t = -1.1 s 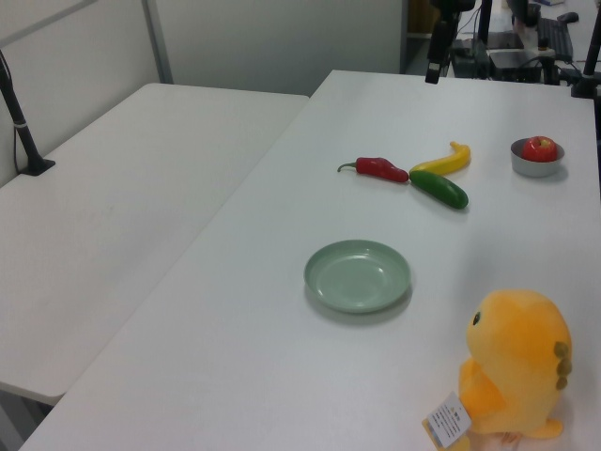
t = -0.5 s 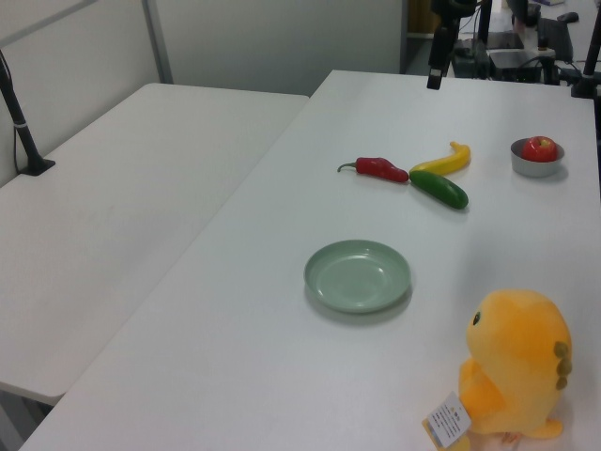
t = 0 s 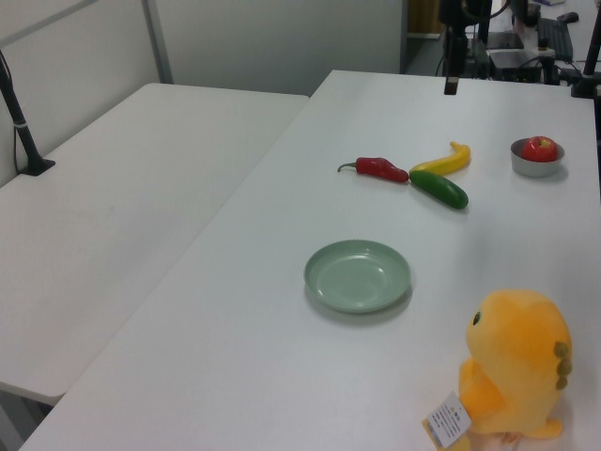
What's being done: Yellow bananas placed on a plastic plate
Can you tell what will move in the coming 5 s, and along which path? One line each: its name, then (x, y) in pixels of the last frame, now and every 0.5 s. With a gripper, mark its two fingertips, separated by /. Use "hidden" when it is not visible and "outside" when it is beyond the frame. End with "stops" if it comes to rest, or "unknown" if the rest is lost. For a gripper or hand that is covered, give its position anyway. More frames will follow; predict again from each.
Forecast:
yellow banana: (445, 163) (445, 163) (445, 163) (445, 163) (445, 163) (445, 164) (444, 164) (444, 159) (446, 153) (457, 106) (455, 89)
gripper: (448, 77)/(451, 94) (459, 76)/(478, 92) (458, 104)/(477, 121) (450, 131)/(467, 149) (444, 146)/(461, 165) (444, 152)/(460, 170) (448, 160)/(457, 169) (450, 162)/(455, 168) (452, 156)/(458, 162) (464, 111)/(469, 116) (463, 94)/(467, 99)

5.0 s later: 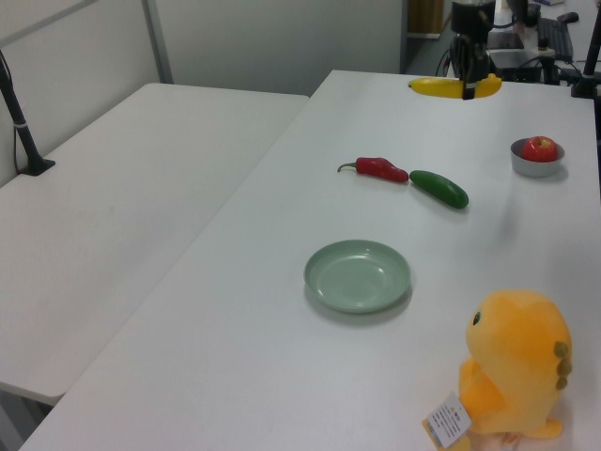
yellow banana: (455, 88) (428, 127) (396, 184) (370, 240) (364, 258) (363, 271) stops
gripper: (463, 94)/(466, 99) (444, 129)/(444, 135) (399, 193)/(397, 200) (373, 244)/(370, 252) (366, 263)/(364, 271) (368, 254)/(362, 274) (374, 222)/(367, 245) (425, 126)/(417, 144) (481, 67)/(468, 81) (470, 65)/(454, 78) (449, 64)/(437, 77)

